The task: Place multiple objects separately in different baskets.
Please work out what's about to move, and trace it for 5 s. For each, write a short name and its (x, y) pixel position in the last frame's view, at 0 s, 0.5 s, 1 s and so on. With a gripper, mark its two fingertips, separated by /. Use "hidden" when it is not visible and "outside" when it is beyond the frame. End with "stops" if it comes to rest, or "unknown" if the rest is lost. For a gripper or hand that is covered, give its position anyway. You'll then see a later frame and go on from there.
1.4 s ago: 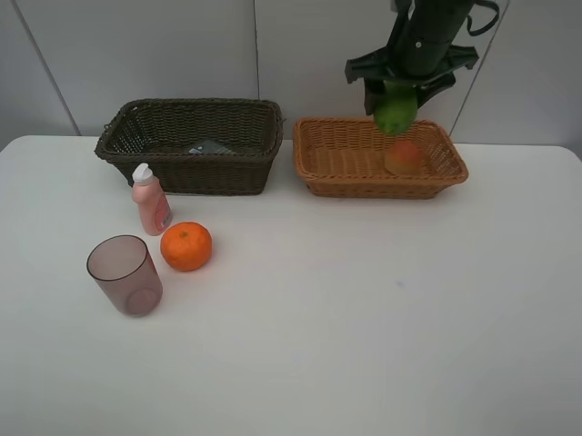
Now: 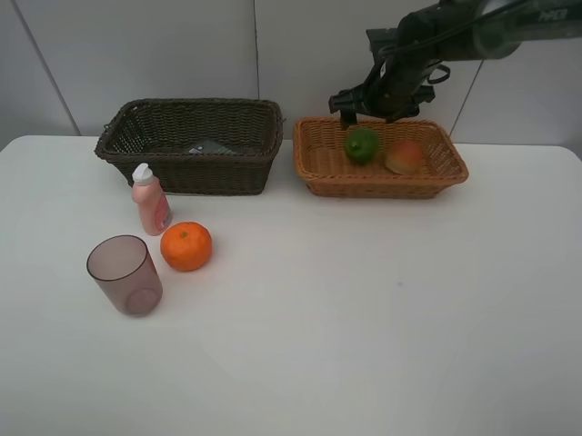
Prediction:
green fruit: (362, 145) (345, 146) (328, 146) (321, 146) stops
right gripper: (347, 128)/(392, 123) (352, 121)/(399, 115) (356, 113)/(406, 107) (381, 97)/(438, 89) (426, 85)/(490, 76) (505, 125)/(565, 130) outside outside outside outside outside

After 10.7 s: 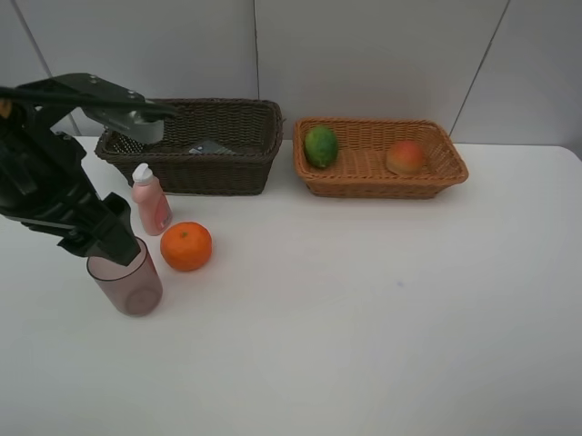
left gripper: (73, 243)/(129, 263) (84, 255)/(136, 277) (83, 263)/(131, 289) (96, 269)/(143, 302) (102, 268)/(153, 301) (109, 272)/(162, 308) (115, 282)/(167, 322) (116, 287)/(169, 330) (119, 289)/(173, 333) (139, 302)/(158, 320) (140, 304)/(155, 316)

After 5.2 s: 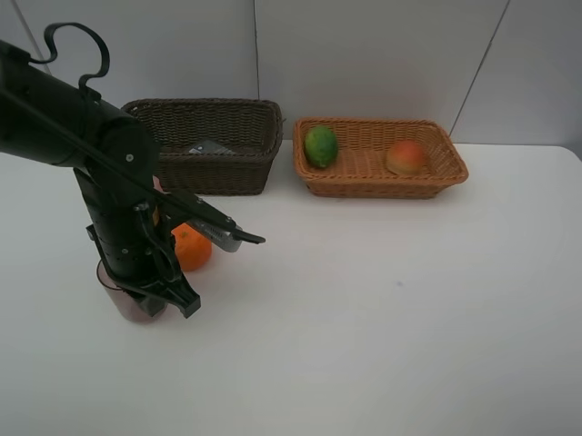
translucent purple cup: (133, 283) (130, 279) (120, 264) (117, 248) (124, 181) (119, 71) (84, 72) (133, 97) (148, 112) (161, 130) (157, 134)
left gripper: (141, 304)/(154, 315) (139, 301)/(152, 312) (131, 286)/(145, 297) (129, 272)/(143, 282) (139, 202)/(154, 213) (139, 88)/(155, 98) (105, 82)/(122, 87) (147, 103)/(161, 106) (158, 117)/(172, 120) (170, 124)/(185, 126) (149, 125)/(190, 132)

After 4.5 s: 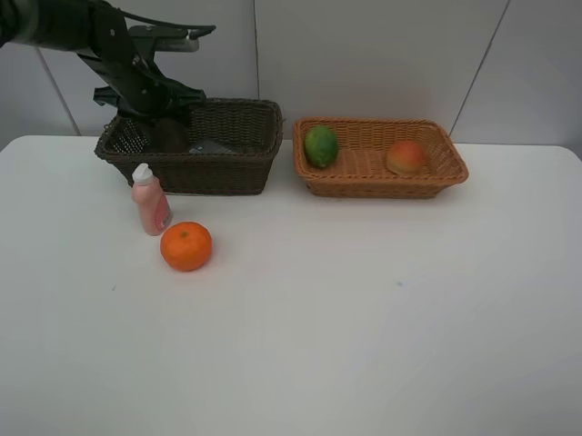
translucent purple cup: (162, 131) (157, 135) (155, 140) (156, 146) (156, 147) (156, 147) hidden hidden hidden hidden hidden
left gripper: (170, 124)/(185, 126) (148, 125)/(190, 133) (136, 119)/(190, 131) (131, 108)/(185, 122) (115, 135)/(172, 149) (104, 168)/(161, 180) (119, 182)/(172, 194) (126, 188)/(179, 200) (132, 193)/(185, 206) (133, 193)/(186, 206) (136, 194)/(180, 206)

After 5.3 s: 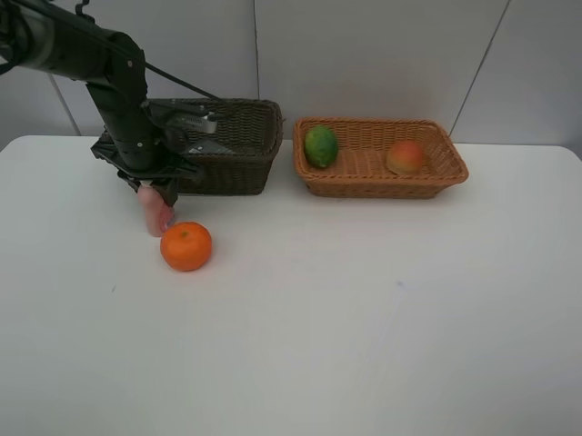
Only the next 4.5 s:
pink bottle with white cap: (156, 203) (155, 203) (144, 188) (137, 155) (138, 115) (164, 103) (191, 90) (194, 104) (194, 121) (195, 138)
left gripper: (142, 196)/(171, 205) (141, 196)/(171, 205) (129, 180)/(161, 190) (120, 145)/(155, 155) (119, 103)/(156, 113) (149, 93)/(180, 100) (178, 83)/(203, 87) (180, 88)/(208, 93) (179, 93)/(211, 101) (178, 98)/(214, 108)

